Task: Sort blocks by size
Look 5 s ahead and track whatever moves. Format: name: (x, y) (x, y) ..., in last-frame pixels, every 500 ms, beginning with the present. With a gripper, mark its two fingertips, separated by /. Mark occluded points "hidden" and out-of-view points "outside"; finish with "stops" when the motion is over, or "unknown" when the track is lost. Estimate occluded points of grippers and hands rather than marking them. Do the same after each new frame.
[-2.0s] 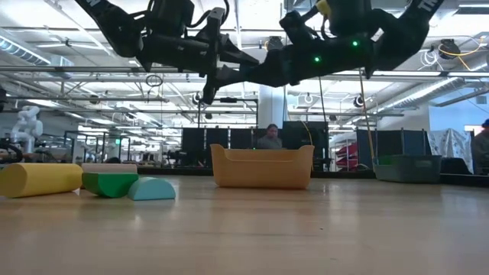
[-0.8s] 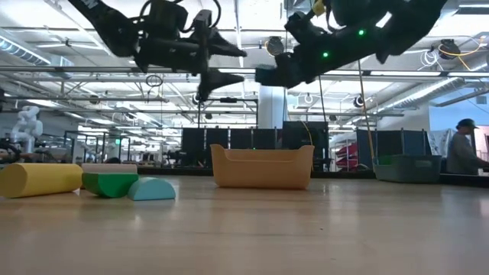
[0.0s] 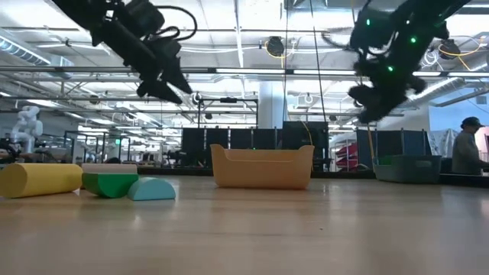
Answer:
small dark teal block: (367, 116) (392, 143) hidden hidden hidden hidden hidden hidden hidden hidden hidden
blue cylinder block: hidden hidden hidden hidden hidden hidden hidden hidden hidden (167, 160) (222, 135)
robot's left gripper: (181, 104)/(191, 95) (160, 117)/(172, 114) (156, 118)/(168, 116) (148, 120)/(162, 119) (126, 140)/(141, 144) (122, 153)/(123, 163) (113, 161)/(114, 171) (111, 169)/(109, 178) (128, 167)/(129, 171) (176, 157)/(180, 157) (232, 129)/(236, 123)
robot's right gripper: (367, 123)/(375, 121) (398, 143)/(407, 139) (413, 158)/(423, 153) (406, 158)/(423, 148) (372, 132)/(391, 129) (346, 121)/(363, 120) (344, 120)/(361, 119) (343, 119)/(360, 119) (339, 116)/(353, 116) (318, 116)/(330, 117) (264, 114)/(275, 121)

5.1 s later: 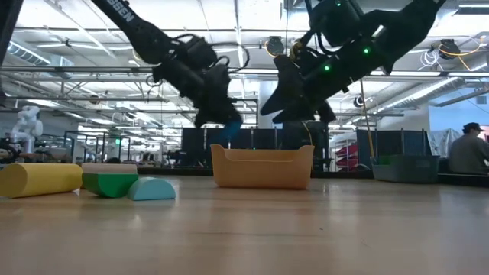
blue cylinder block: (229, 131) (256, 106) (264, 98) (269, 103) (273, 122) (271, 155) (271, 164) stops
tan wooden block: (109, 173) (109, 173) (109, 173) (109, 173) (109, 173) (109, 173) (109, 173) (113, 173) (123, 172) (163, 127) (190, 90)
robot's left gripper: (239, 124)/(242, 117) (267, 94)/(268, 84) (270, 89)/(271, 79) (254, 77)/(254, 61) (198, 94)/(197, 84) (170, 112)/(167, 101) (135, 136)/(131, 124) (115, 179)/(109, 176) (122, 187)/(117, 188) (180, 128)/(176, 121) (200, 98)/(195, 89)
robot's right gripper: (261, 113)/(272, 121) (249, 100)/(258, 111) (249, 98)/(255, 104) (253, 110)/(258, 115) (260, 142)/(265, 145) (258, 140)/(267, 145) (257, 91)/(268, 98) (258, 76)/(267, 86) (259, 79)/(269, 89) (243, 75)/(251, 90) (221, 59)/(228, 78)

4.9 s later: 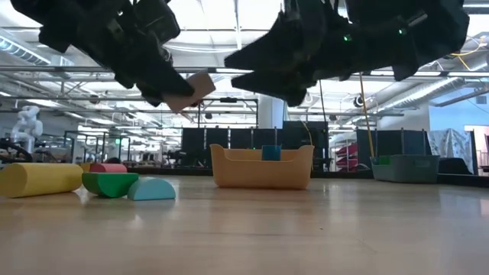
tan wooden block: (189, 92) (193, 79) (195, 75) (227, 106) (247, 140) (252, 157) (255, 164) stops
robot's left gripper: (198, 101)/(193, 92) (203, 85)/(197, 76) (206, 78)/(200, 70) (192, 102)/(179, 88) (163, 89)/(156, 74) (151, 105)/(146, 98) (141, 116)/(140, 114) (114, 140)/(124, 141) (115, 158)/(127, 157) (103, 178)/(115, 182) (107, 181)/(113, 183)
robot's right gripper: (226, 61)/(232, 80) (197, 51)/(207, 69) (200, 59)/(205, 67) (220, 92)/(224, 94) (244, 125)/(247, 126) (250, 149)/(252, 149) (250, 150)/(254, 149) (235, 96)/(243, 103) (234, 85)/(241, 94) (238, 90)/(245, 97) (248, 99)/(256, 103)

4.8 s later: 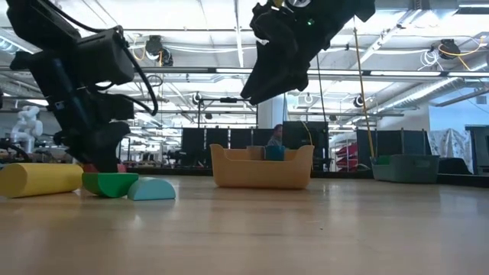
red cylinder block: (104, 172) (117, 170) (129, 166) (141, 157) (156, 122) (174, 85) (181, 78) (184, 69) (185, 65) (223, 122) (392, 180)
robot's left gripper: (106, 181)/(114, 184) (113, 178)/(118, 181) (146, 167)/(150, 165) (150, 163)/(152, 161) (178, 107)/(178, 100) (189, 87)/(186, 81) (196, 76)/(193, 72) (198, 67)/(196, 62) (199, 64)/(197, 59) (202, 73)/(199, 66) (200, 72)/(199, 70)
robot's right gripper: (243, 96)/(251, 101) (253, 109)/(261, 111) (234, 94)/(241, 101) (239, 52)/(241, 64) (265, 53)/(266, 67) (220, 62)/(225, 76) (198, 58)/(207, 77) (194, 48)/(201, 65) (195, 50)/(200, 62) (196, 47)/(198, 53) (200, 60)/(202, 63)

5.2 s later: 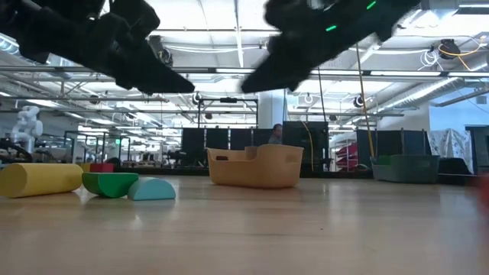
red cylinder block: (487, 194) hidden hidden hidden hidden hidden hidden hidden hidden (343, 128) (302, 132)
robot's left gripper: (193, 87)/(192, 86) (197, 79)/(195, 75) (207, 67)/(205, 62) (199, 61)/(196, 54) (178, 42)/(171, 33) (176, 41)/(169, 32) (174, 48)/(168, 40) (173, 53)/(166, 45) (171, 56)/(165, 48) (171, 82)/(169, 78) (184, 123)/(185, 123)
robot's right gripper: (238, 85)/(238, 87) outside outside outside outside outside outside outside outside (408, 131)/(399, 128) (256, 119)/(258, 119)

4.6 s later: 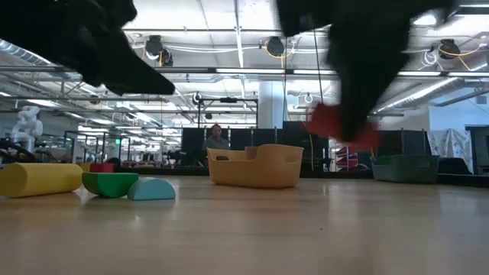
tan wooden block: (254, 164) (254, 164) (254, 164) (259, 164) (270, 164) (270, 164) (270, 164) hidden hidden hidden hidden
red cylinder block: (343, 128) (291, 133) (250, 141) (252, 159) hidden hidden hidden hidden hidden hidden hidden
orange plastic basket: (255, 167) (255, 167) (255, 167) (258, 167) (270, 167) (270, 167) (265, 167) (241, 166) stops
robot's left gripper: (175, 91)/(174, 88) (184, 128)/(186, 128) (194, 137)/(195, 137) (204, 159)/(206, 159) (214, 155)/(215, 154) (196, 142)/(197, 141) (185, 126)/(186, 125) (146, 125)/(147, 122) (79, 134)/(82, 125) (72, 130)/(73, 129) (59, 139)/(59, 139)
robot's right gripper: (351, 135)/(348, 132) (245, 119)/(248, 118) (257, 134)/(263, 136) (264, 86)/(269, 92) (273, 83)/(276, 88) (310, 144)/(314, 141) (309, 162)/(312, 163) (277, 133)/(279, 137) (287, 102)/(289, 107) (308, 124)/(308, 123) (315, 142)/(314, 140)

